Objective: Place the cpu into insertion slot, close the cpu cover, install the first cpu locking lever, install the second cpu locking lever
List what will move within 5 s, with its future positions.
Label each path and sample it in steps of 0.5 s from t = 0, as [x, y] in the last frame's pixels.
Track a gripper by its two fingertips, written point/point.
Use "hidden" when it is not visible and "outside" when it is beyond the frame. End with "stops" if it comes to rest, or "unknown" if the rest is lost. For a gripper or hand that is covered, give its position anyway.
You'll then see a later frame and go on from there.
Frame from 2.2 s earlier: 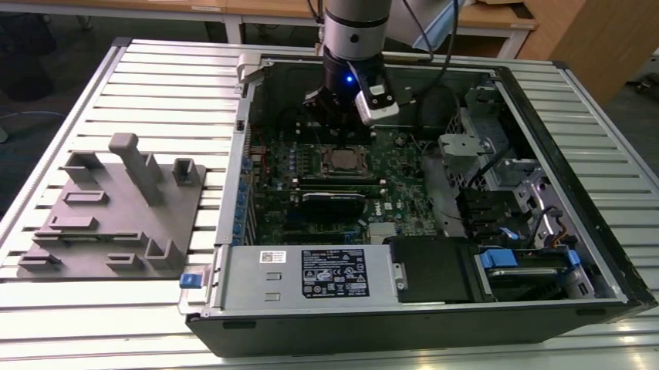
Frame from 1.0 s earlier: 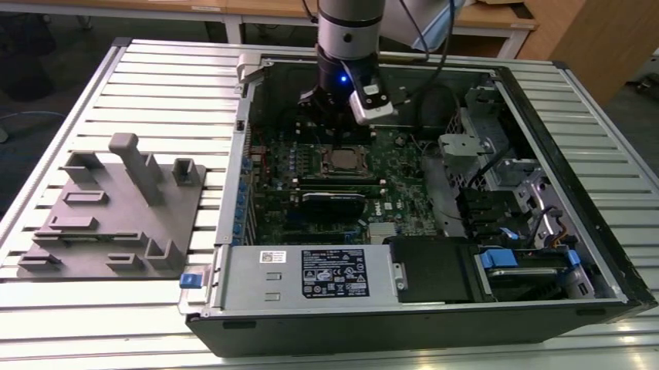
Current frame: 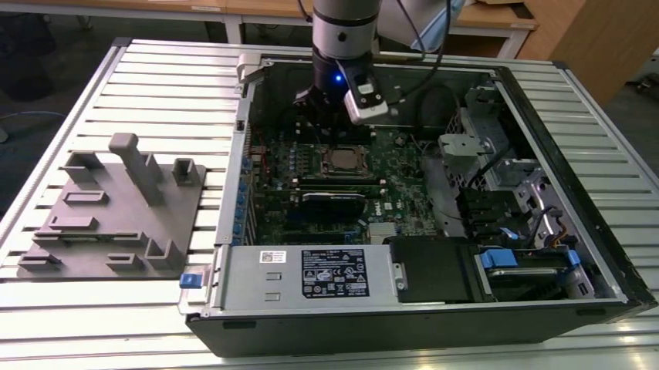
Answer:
gripper: [334, 151]/[333, 151] [334, 150]/[334, 150] [334, 149]/[334, 149] [334, 149]/[334, 149] [333, 149]/[333, 149] [330, 149]/[329, 149] [325, 149]/[324, 149] [320, 149]/[320, 149] [319, 149]/[319, 149] [317, 149]/[317, 149] [313, 149]/[312, 149]

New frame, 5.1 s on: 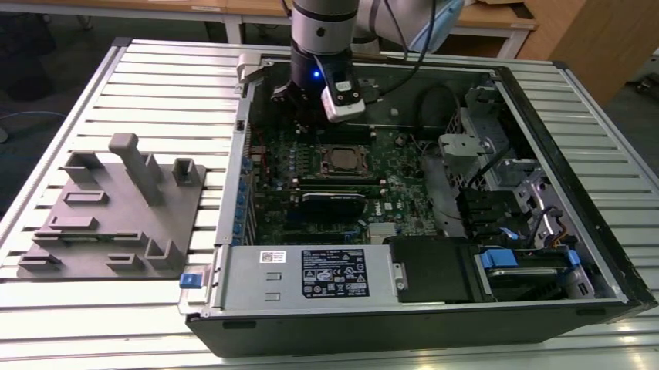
gripper: [313, 149]/[312, 149] [313, 146]/[312, 146] [312, 145]/[311, 145] [309, 144]/[308, 144] [308, 141]/[307, 141] [305, 139]/[304, 139] [304, 134]/[304, 134] [304, 130]/[303, 129] [304, 129]/[303, 129] [307, 129]/[306, 129] [314, 129]/[314, 129]

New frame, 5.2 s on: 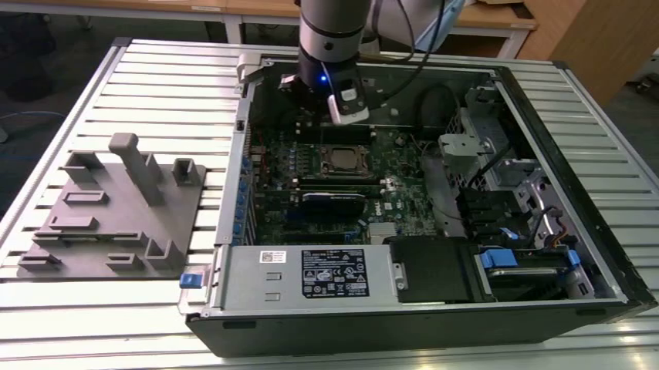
metal cpu locking lever: [321, 131] [330, 133] [338, 137] stops
gripper: [317, 129]/[316, 129] [326, 129]/[325, 129] [328, 129]/[328, 129] [329, 130]/[329, 130] [332, 131]/[332, 131] stops

